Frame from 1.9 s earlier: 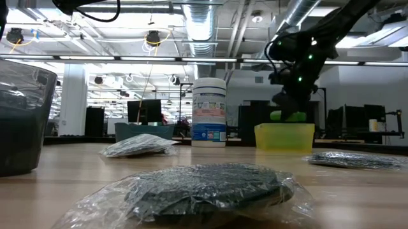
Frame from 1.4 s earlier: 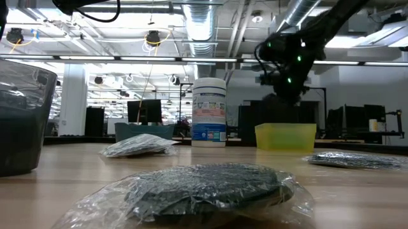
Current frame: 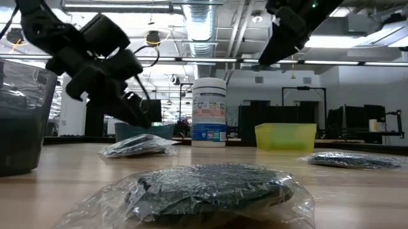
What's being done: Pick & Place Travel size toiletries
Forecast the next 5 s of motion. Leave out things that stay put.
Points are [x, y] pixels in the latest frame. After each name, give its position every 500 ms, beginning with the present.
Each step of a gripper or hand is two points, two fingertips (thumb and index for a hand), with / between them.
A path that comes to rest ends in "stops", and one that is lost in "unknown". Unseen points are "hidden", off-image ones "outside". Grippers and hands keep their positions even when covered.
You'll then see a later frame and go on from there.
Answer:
plastic-wrapped black item: [138, 146] [140, 147] [141, 147] [144, 139] [149, 119] [155, 99] [153, 108] [149, 123] [149, 126] stops
robot's left gripper: [149, 127]/[137, 123] [150, 134]/[137, 133] [151, 142]/[141, 141] [148, 140]/[147, 140] [159, 101]/[159, 101] [153, 76]/[153, 76] [144, 100]/[144, 100] [141, 109]/[142, 109] [140, 98]/[150, 100] [163, 85]/[163, 83] [160, 107]/[144, 111]

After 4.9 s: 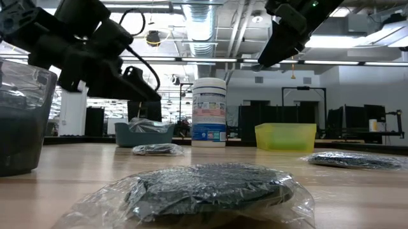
plastic-wrapped black item: [158, 149] [158, 149] [161, 148] [161, 146] [153, 133] [145, 119] [143, 119] [143, 124] stops
robot's left gripper: [160, 99]/[148, 99] [157, 141]/[139, 152] [156, 148]/[151, 153] [156, 148]/[156, 148] [177, 83]/[177, 83] [155, 99]/[155, 99] [144, 116]/[144, 116] [141, 120]/[141, 120] [139, 118]/[142, 121] [140, 103]/[146, 106] [152, 82]/[152, 82]

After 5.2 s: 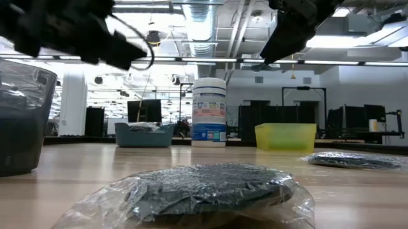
flat plastic-wrapped black item: [354, 160] [354, 160] [357, 161] [360, 161] [363, 161] [365, 162] [365, 162] [363, 161] [344, 155] [325, 148] [263, 114]
robot's left gripper: [146, 56]/[142, 54] [156, 36]/[145, 26] [157, 41]/[146, 31] [157, 41]/[146, 31] [157, 41]/[146, 31] [151, 31]/[141, 19] [148, 30]/[138, 18] [148, 30]/[138, 18] [148, 31]/[138, 18] [148, 32]/[139, 19] [156, 43]/[148, 23]
robot's right gripper: [262, 57]/[265, 63] [293, 101]/[303, 109] [306, 159]/[320, 160] [320, 163]/[331, 162] [320, 156]/[320, 156] [284, 116]/[284, 116] outside outside outside [391, 156]/[391, 156] [289, 98]/[289, 98]

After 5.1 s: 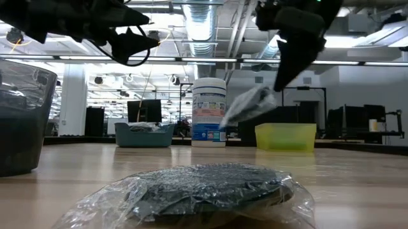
flat plastic-wrapped black item: [249, 107] [220, 76] [194, 29] [177, 19] [170, 15] [166, 12] [161, 22] [149, 80] [145, 106] [149, 113] [149, 118]
robot's left gripper: [158, 43]/[149, 22] [162, 44]/[154, 21] [162, 46]/[154, 21] [163, 37]/[153, 11] [163, 33]/[154, 9] [161, 19]/[157, 10] [161, 27]/[161, 26] [148, 88]/[148, 87] [137, 102]/[138, 101] [141, 110]/[142, 109] [138, 120]/[143, 116]
robot's right gripper: [279, 92]/[279, 92] [249, 61]/[249, 61] [220, 20]/[220, 20] [204, 5]/[204, 5] [194, 4]/[194, 4] [192, 2]/[192, 2] [200, 12]/[202, 13] [211, 25]/[216, 25] stops

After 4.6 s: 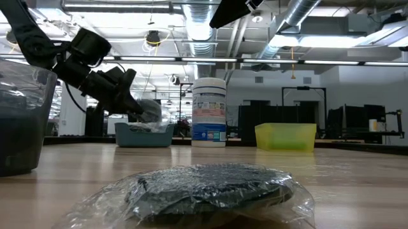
plastic-wrapped black oval item: [194, 198] [194, 198] [194, 198] [194, 198] [194, 198] [194, 198] [195, 186] [195, 174] [175, 135] [151, 75] [146, 66]
robot's left gripper: [140, 113]/[142, 112] [139, 118]/[145, 113] [133, 120]/[142, 111] [129, 111]/[137, 101] [126, 97]/[131, 85] [126, 84]/[129, 71] [124, 64]/[122, 45] [122, 55]/[117, 34] [122, 54]/[117, 33] [124, 61]/[120, 41] [134, 69]/[132, 49]
robot's right gripper: [212, 27]/[216, 27] [212, 28]/[216, 28] [212, 28]/[216, 29] [225, 39]/[229, 42] [241, 97]/[233, 98] [250, 104]/[225, 112] [251, 193]/[223, 173] [233, 181]/[229, 177] [199, 128]/[199, 128] [165, 62]/[165, 62] [167, 68]/[167, 68]

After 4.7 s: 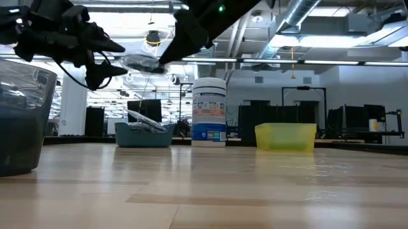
flat plastic-wrapped black item: [146, 120] [146, 120] [146, 120] [146, 120] [146, 120] [146, 121] [145, 121] [145, 122] [145, 122] [145, 124] [141, 128]
plastic-wrapped black oval item: [144, 64] [146, 67] [149, 70] [148, 78] [145, 89] [145, 97] [146, 105] [150, 116] [152, 119] [150, 121] [149, 128]
human hand: outside outside outside outside outside outside [296, 109]/[299, 112] [330, 89]/[333, 90] [384, 87]/[389, 87] outside outside
robot's left gripper: [127, 71]/[124, 51] [138, 75]/[136, 56] [145, 83]/[145, 68] [148, 72]/[148, 71] [141, 79]/[141, 79] [138, 100]/[138, 100] [140, 99]/[141, 97] [139, 102]/[142, 95] [141, 88]/[144, 81] [153, 105]/[153, 105] [148, 129]/[148, 129]
robot's right gripper: [161, 61]/[161, 61] [166, 66]/[166, 66] [166, 64]/[166, 64] [166, 64]/[167, 64] [197, 49]/[199, 47] [213, 48]/[214, 47] [219, 57]/[220, 56] [219, 57]/[220, 56] [221, 59]/[222, 57] stops

